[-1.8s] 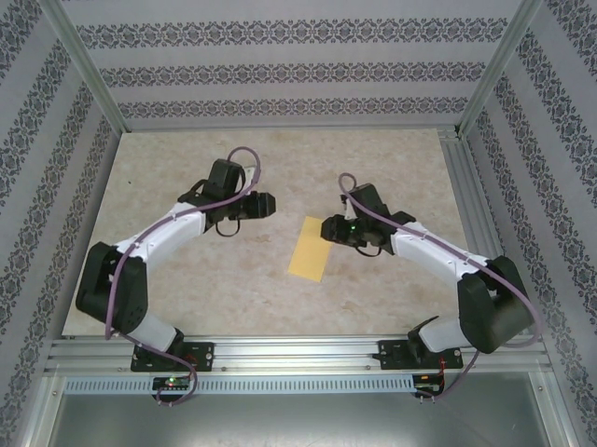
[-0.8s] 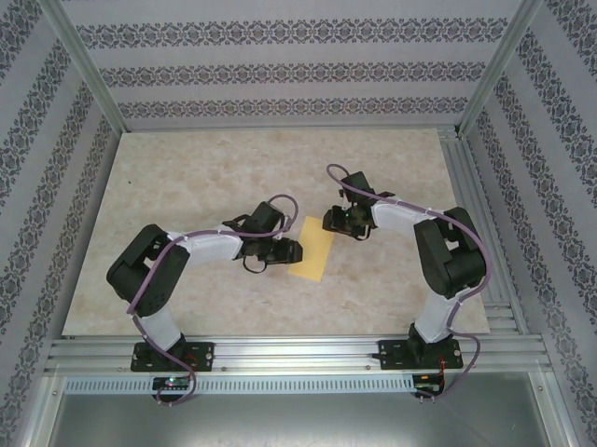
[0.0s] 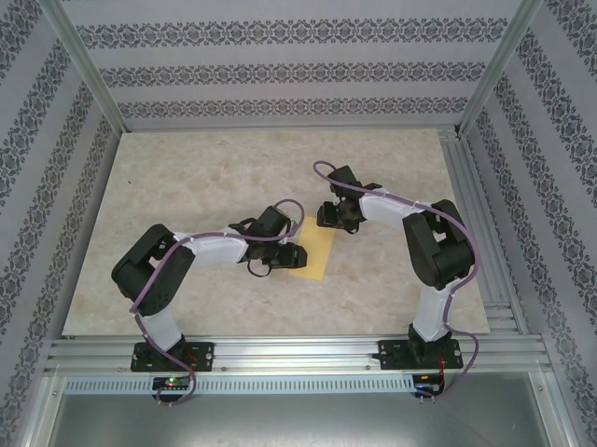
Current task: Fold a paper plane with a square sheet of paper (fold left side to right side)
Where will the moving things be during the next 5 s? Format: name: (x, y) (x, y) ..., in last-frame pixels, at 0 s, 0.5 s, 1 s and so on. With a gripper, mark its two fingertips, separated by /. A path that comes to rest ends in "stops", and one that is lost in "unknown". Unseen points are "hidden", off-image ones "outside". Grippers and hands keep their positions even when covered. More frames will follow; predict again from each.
robot's left gripper: (291, 265)/(304, 264) (292, 265)/(304, 264) (299, 265)/(299, 265) (306, 254)/(307, 254) (306, 260)/(306, 260) (306, 261)/(307, 261) (307, 260)/(308, 260) (307, 260)/(308, 260) (307, 261)/(307, 260) (306, 262)/(306, 262) (299, 265)/(308, 261)
robot's right gripper: (322, 223)/(335, 225) (320, 226)/(334, 228) (321, 224)/(336, 225) (334, 244)/(346, 251) (326, 258)/(336, 266) (324, 265)/(334, 274) (323, 265)/(333, 273) (318, 262)/(328, 270) (317, 255)/(326, 262) (319, 250)/(327, 257) (323, 256)/(323, 256)

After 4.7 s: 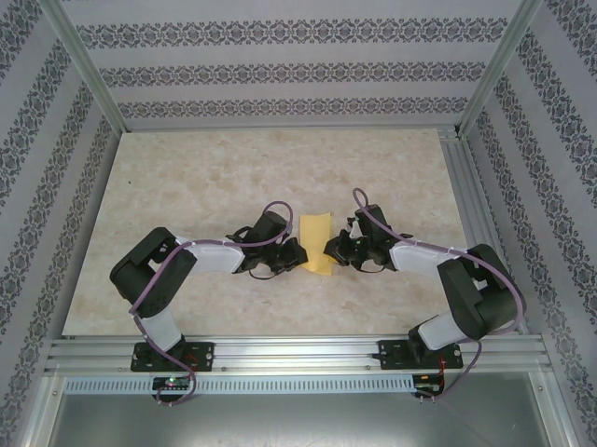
robot's left gripper: (305, 262)/(307, 261) (288, 258)/(303, 255) (303, 261)/(320, 273) (312, 259)/(327, 276) (311, 259)/(321, 270) (318, 263)/(318, 264) (313, 268)/(314, 268) (305, 257)/(306, 257) (302, 254)/(302, 254) (297, 254)/(297, 255) (296, 254)/(296, 254)
robot's right gripper: (322, 254)/(323, 255) (324, 257)/(324, 257) (322, 257)/(322, 257) (321, 257)/(321, 257) (320, 258)/(320, 258) (319, 257)/(321, 259) (330, 244)/(338, 253) (333, 258)/(334, 259) (318, 271)/(319, 272) stops

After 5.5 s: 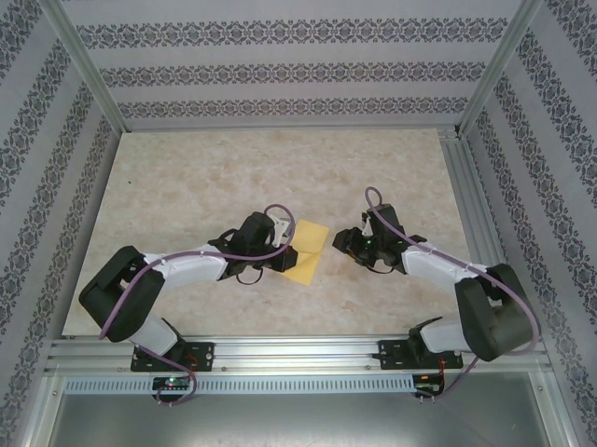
yellow folded paper: (304, 251) (304, 251) (301, 251) (297, 251) stops
robot's left gripper: (296, 259)/(297, 259) (298, 258)/(298, 258) (298, 259)/(298, 259) (297, 261)/(297, 261) (296, 264)/(297, 264) (298, 263)/(298, 263) (290, 267)/(290, 267) (296, 260)/(297, 260) (295, 258)/(295, 258) (293, 253)/(294, 253) (299, 245)/(299, 245)
robot's right gripper: (333, 245)/(343, 252) (313, 243)/(322, 254) (313, 244)/(315, 247) (298, 239)/(298, 239) (307, 235)/(314, 242) (313, 264)/(313, 265) (306, 274)/(306, 274) (307, 267)/(307, 267) (314, 266)/(314, 266) stops

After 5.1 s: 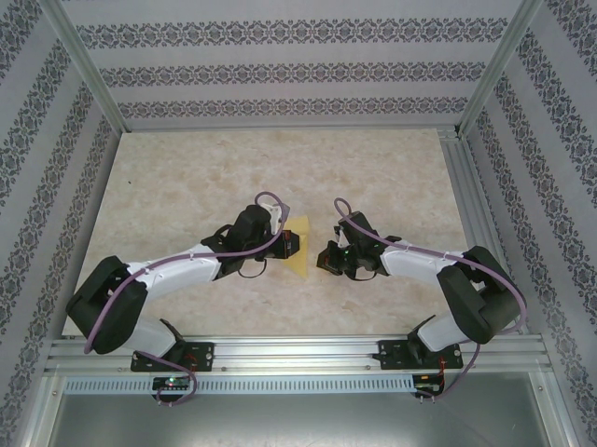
yellow folded paper: (295, 246) (297, 247) (296, 246) (293, 246) (291, 247) (291, 250) (308, 240) (324, 230) (344, 222) (331, 230) (321, 234)
robot's left gripper: (299, 243)/(300, 243) (305, 246)/(305, 246) (301, 246)/(302, 246) (293, 251)/(294, 251) (291, 254)/(292, 254) (291, 254)/(292, 254) (294, 253)/(295, 253) (322, 236)/(328, 238) (293, 216)/(316, 222) (252, 220)/(280, 220) (258, 233)/(283, 236)
robot's right gripper: (317, 267)/(317, 267) (320, 270)/(320, 270) (321, 271)/(322, 271) (315, 237)/(323, 247) (297, 231)/(305, 243) (298, 234)/(305, 244) (301, 238)/(301, 238) (324, 217)/(324, 217) (351, 211)/(351, 211) (327, 224)/(327, 224) (313, 220)/(313, 220)

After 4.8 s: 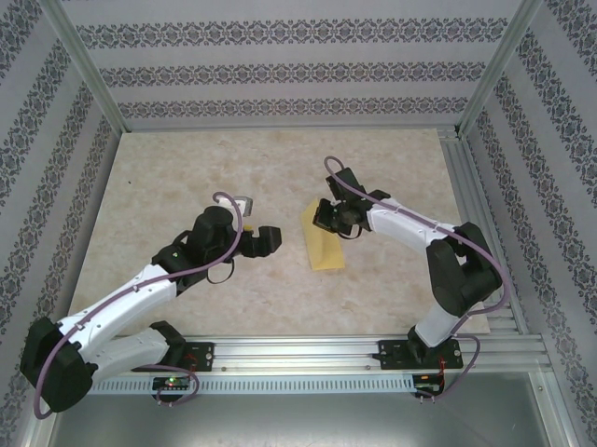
robot's left gripper: (252, 231)/(279, 233) (276, 245)/(300, 252) (310, 245)/(328, 251) (312, 245)/(321, 248) (315, 249)/(327, 253) (313, 249)/(325, 253) (318, 251)/(319, 251) (320, 253)/(321, 253) (321, 247)/(322, 247) (317, 252)/(317, 252) (312, 248)/(312, 248)
robot's right gripper: (317, 224)/(317, 224) (313, 221)/(313, 221) (314, 223)/(314, 223) (315, 225)/(315, 225) (315, 225)/(315, 225) (315, 225)/(315, 225) (315, 225)/(315, 225) (329, 216)/(341, 224) (341, 250)/(342, 250) (335, 258)/(335, 258) (335, 260)/(335, 260)

